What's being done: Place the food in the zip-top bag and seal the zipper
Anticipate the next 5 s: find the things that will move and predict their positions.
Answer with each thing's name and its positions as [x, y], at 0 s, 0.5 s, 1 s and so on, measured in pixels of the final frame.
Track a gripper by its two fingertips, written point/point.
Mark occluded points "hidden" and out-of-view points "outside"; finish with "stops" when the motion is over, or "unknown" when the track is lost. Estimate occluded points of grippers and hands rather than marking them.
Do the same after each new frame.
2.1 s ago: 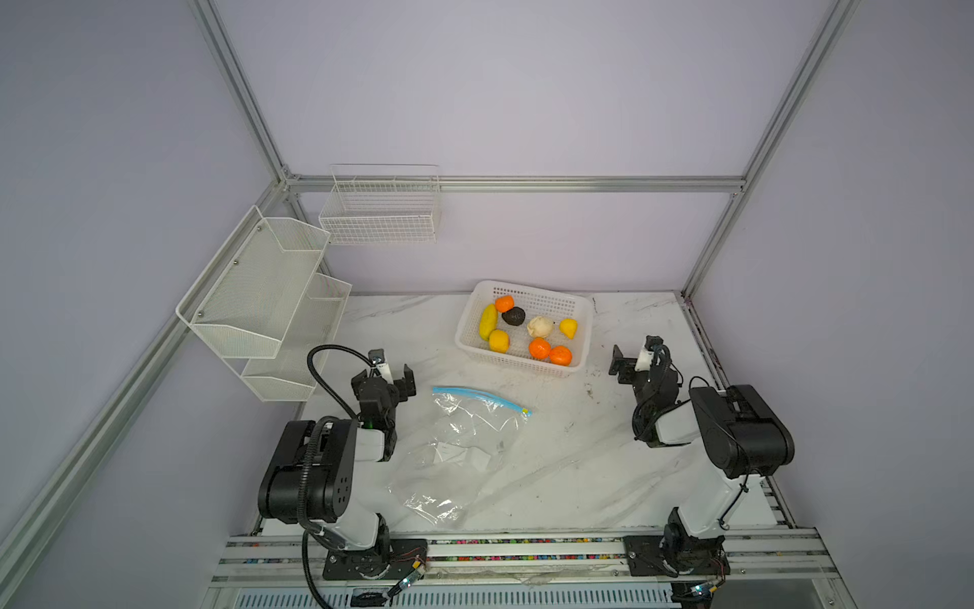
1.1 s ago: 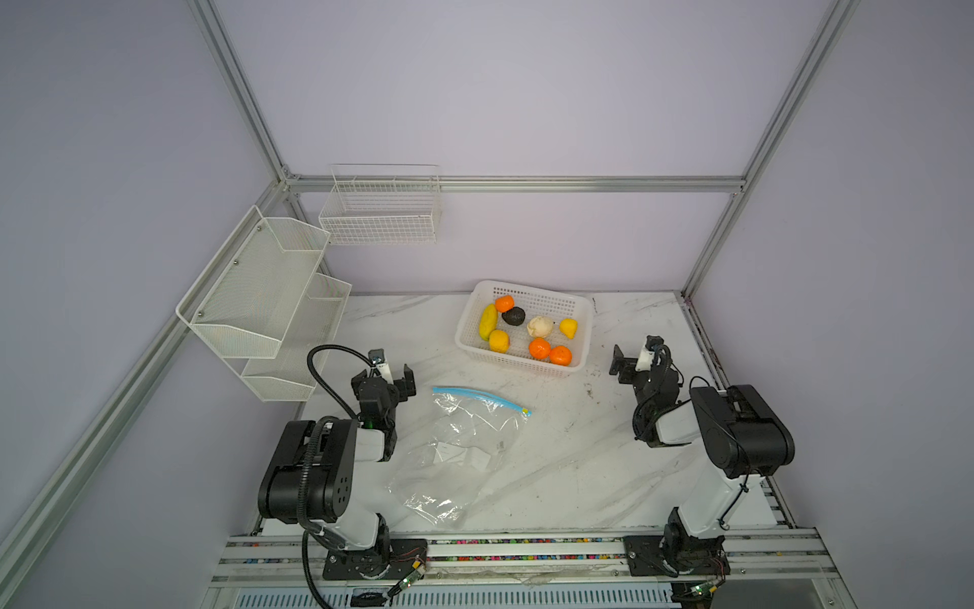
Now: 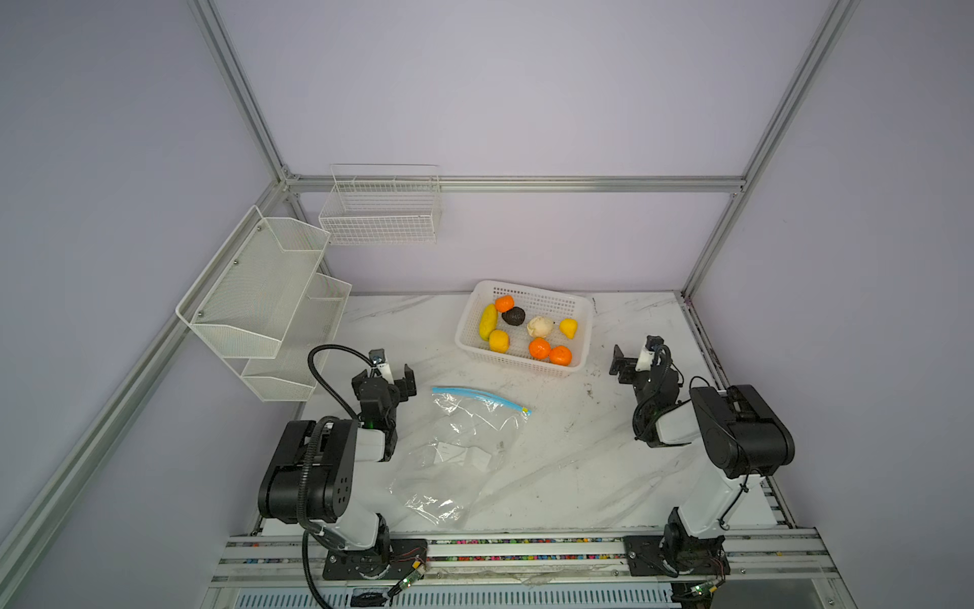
clear zip-top bag with blue zipper: [460, 452] [461, 452] [463, 454] [465, 454] [470, 454] [476, 454] [479, 446] [484, 450] stops
white plastic basket: [525, 326] [525, 326] [525, 326] [527, 326] [537, 326] [530, 334] [510, 355] [529, 339] [544, 326] stops
yellow peach: [499, 341] [499, 341] [499, 341] [501, 341] [511, 341] [508, 342] [492, 384] [508, 360] [520, 341] stops
long yellow fruit: [487, 321] [487, 321] [487, 321] [489, 321] [501, 321] [489, 333] [467, 367] [487, 344] [502, 326] stops
small orange: [505, 304] [505, 304] [505, 304] [507, 304] [516, 303] [502, 317] [478, 344] [500, 326] [517, 312] stops
dark avocado: [513, 315] [513, 315] [513, 315] [515, 315] [525, 315] [514, 329] [492, 355] [512, 337] [527, 323] stops
cream-colored pear: [540, 326] [540, 326] [540, 326] [542, 326] [551, 326] [541, 332] [517, 353] [536, 340] [550, 329] stops
small yellow lemon: [568, 327] [568, 327] [568, 327] [570, 327] [580, 324] [569, 333] [546, 346] [565, 335] [579, 325] [576, 323] [572, 321]
round orange: [539, 349] [539, 349] [539, 349] [540, 349] [548, 350] [540, 349] [516, 376] [541, 360] [562, 347] stops
round orange: [560, 356] [560, 356] [560, 356] [562, 356] [572, 355] [568, 349] [546, 364] [566, 352] [581, 343] hidden hidden
robot's left gripper: [368, 370]/[406, 367] [360, 363]/[400, 358] [419, 327]/[450, 318] [459, 333]/[485, 322] [485, 332]/[511, 323] [455, 332]/[487, 322] [453, 387]/[486, 380] [479, 343]/[510, 336] [487, 338]/[518, 334] [481, 330]/[513, 328] [472, 341]/[504, 342]
robot's right gripper: [617, 347]/[652, 349] [640, 311]/[675, 323] [574, 318]/[600, 331] [566, 326]/[593, 339] [572, 334]/[602, 347] [553, 339]/[584, 340] [544, 367]/[577, 366] [565, 341]/[597, 344] [570, 346]/[604, 350] [569, 335]/[604, 339] [571, 326]/[604, 331]

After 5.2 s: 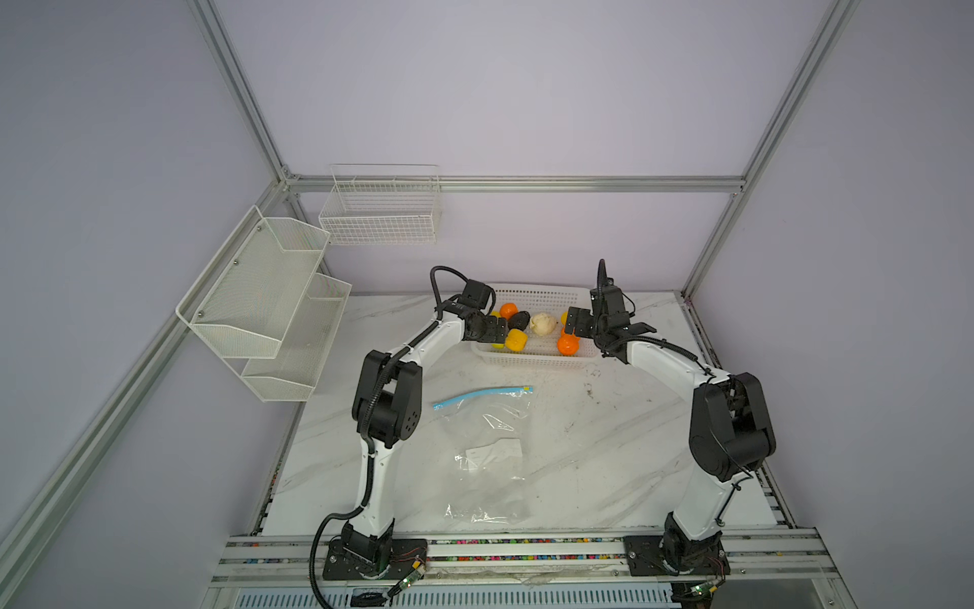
clear zip-top bag with blue zipper: [487, 454] [487, 454] [488, 454] [489, 454] [490, 455] [488, 456] [486, 455] [483, 449] [481, 443] [482, 436] [483, 426]
robot's left gripper: [469, 332]/[502, 333] [444, 340]/[481, 336] [422, 435]/[457, 421] [441, 428]/[464, 417] [456, 432]/[462, 429] [463, 418]/[463, 418] [469, 415]/[470, 415] [468, 405]/[469, 405] [470, 404]/[470, 404] [461, 400]/[474, 402] [414, 397]/[437, 385]
robot's right gripper: [570, 316]/[604, 321] [529, 361]/[558, 355] [513, 409]/[537, 399] [509, 406]/[531, 395] [501, 389]/[518, 375] [501, 393]/[515, 378] [498, 394]/[509, 381] [503, 402]/[511, 394] [501, 403]/[506, 397] [504, 402]/[505, 401] [519, 398]/[520, 397]

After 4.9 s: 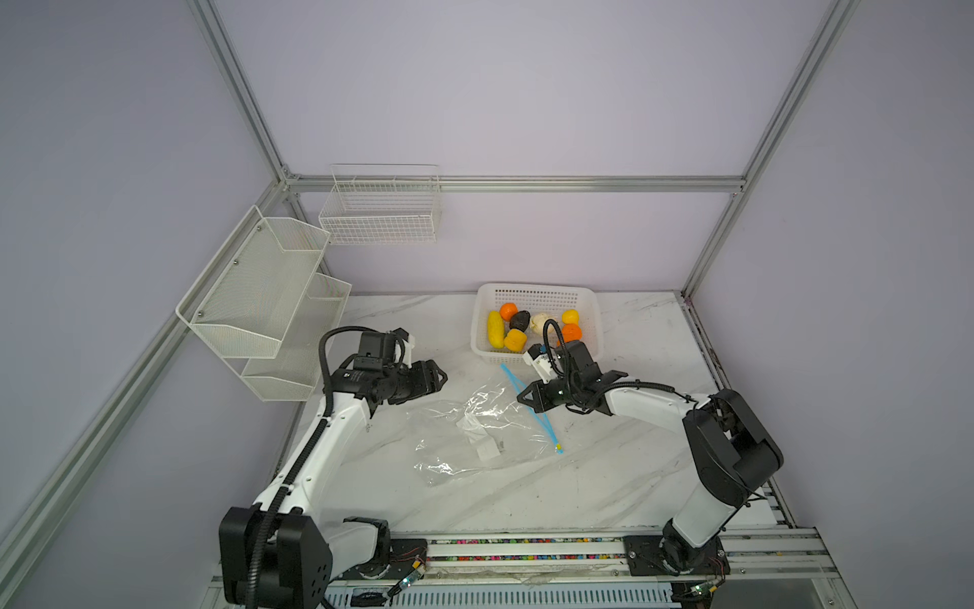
clear zip-top bag with blue zipper: [484, 429] [478, 413] [477, 413] [472, 412] [466, 418] [461, 421] [458, 421] stops
robot's left gripper: [422, 388]/[446, 378] [403, 423]/[426, 405] [415, 418]/[427, 406] [415, 414]/[424, 407] [454, 387]/[469, 380] [488, 393]/[504, 388] [494, 392]/[506, 390] [499, 392]/[502, 392] [491, 396]/[492, 396] stops
robot's right gripper: [518, 400]/[519, 399] [519, 390]/[520, 390] [519, 389]/[520, 389] [518, 389]/[519, 389] [505, 399]/[506, 399] [500, 398]/[500, 397] [494, 401]/[495, 401] [494, 403]/[494, 402] [501, 390]/[509, 384] [504, 400]/[515, 395] [501, 401]/[502, 400]

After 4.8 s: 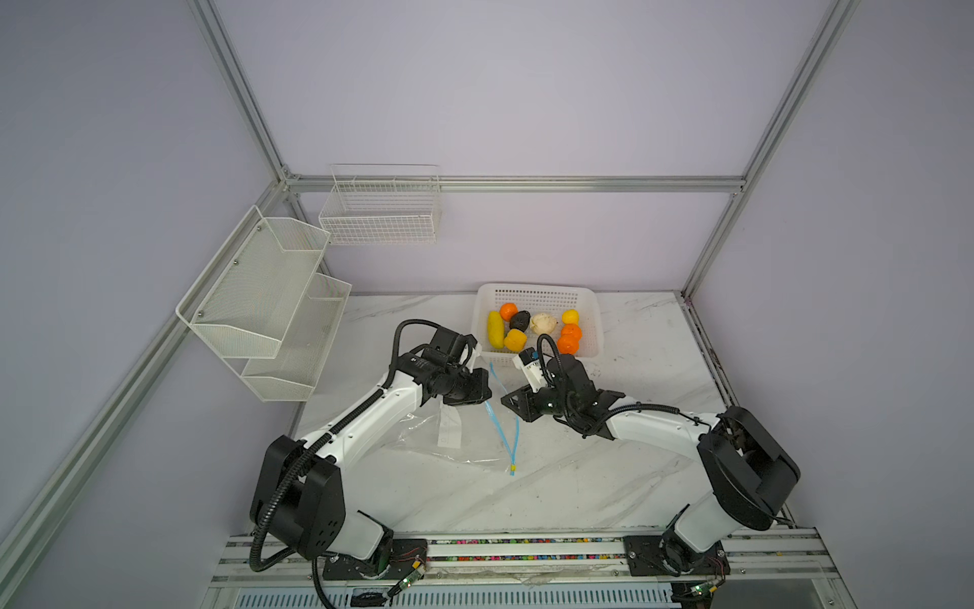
robot's left gripper: [489, 395]/[491, 395] [489, 400]/[504, 400] [481, 408]/[496, 409] [489, 416]/[506, 418] [483, 417]/[496, 419] [484, 408]/[490, 409] [481, 407]/[494, 408] [482, 410]/[497, 412] [482, 413]/[484, 413] [470, 416]/[470, 416] [484, 407]/[485, 407]

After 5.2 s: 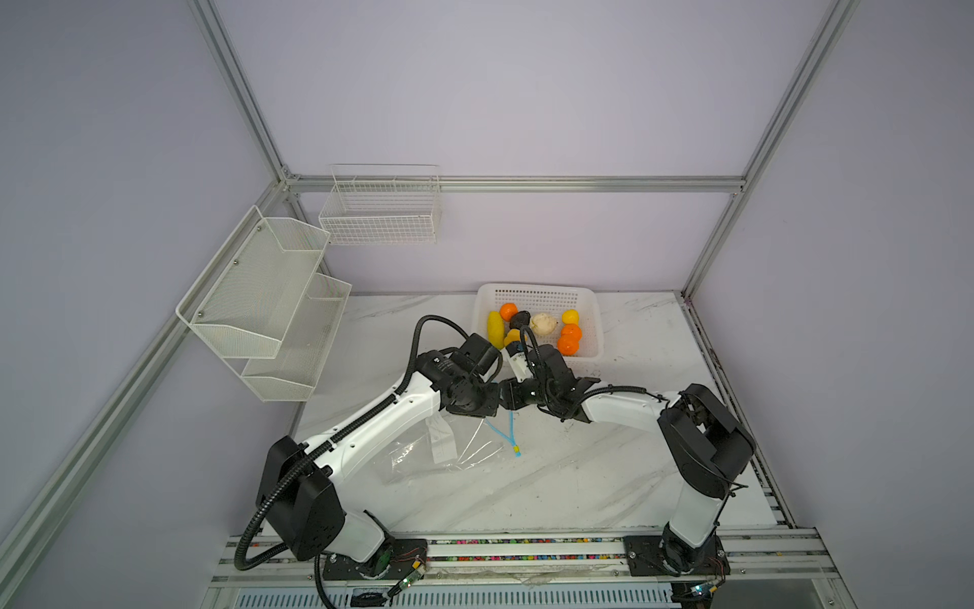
clear zip-top bag with blue zipper: [449, 429] [448, 424] [448, 419] [447, 416] [444, 414] [441, 414] [441, 414] [441, 414] [440, 414] [440, 411] [443, 406]
robot's right gripper: [488, 394]/[498, 391] [493, 395]/[508, 391] [493, 396]/[509, 391] [496, 383]/[513, 377] [520, 328]/[540, 326] [510, 331]/[530, 329] [504, 341]/[527, 339] [503, 342]/[523, 341] [505, 341]/[524, 340] [511, 329]/[530, 327] [523, 337]/[541, 333]

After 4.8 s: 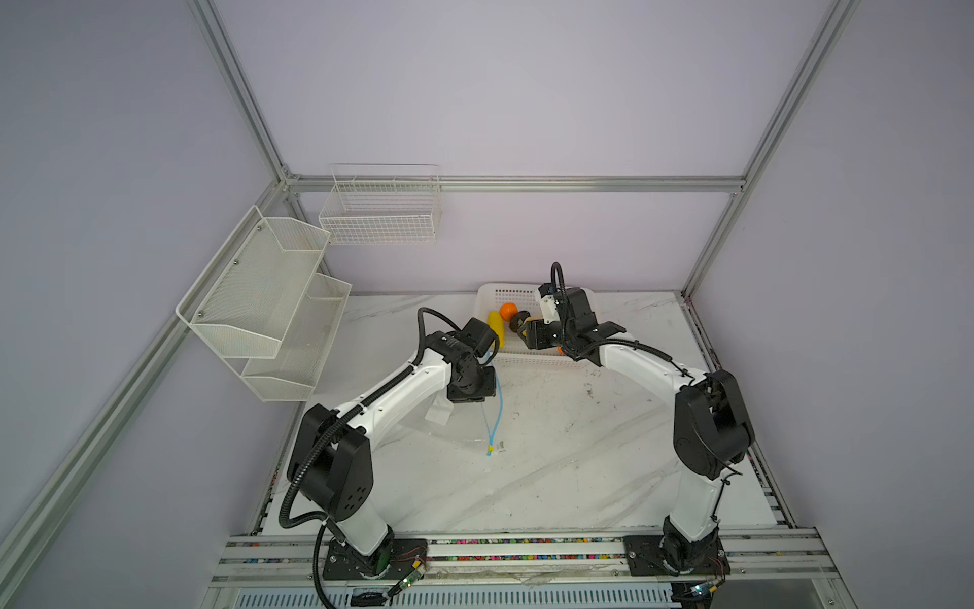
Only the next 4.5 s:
yellow peach: [530, 332] [520, 350] [510, 369] [506, 371] [506, 374] [504, 379] [498, 388] [485, 411] [479, 411] [476, 408]
robot's right gripper: [519, 333]/[537, 330] [514, 358]/[529, 353] [500, 376]/[511, 372] [494, 381]/[505, 377] [495, 378]/[510, 374] [493, 384]/[509, 379] [491, 387]/[510, 380] [492, 385]/[512, 377] [513, 351]/[537, 344] [533, 320]/[556, 316]

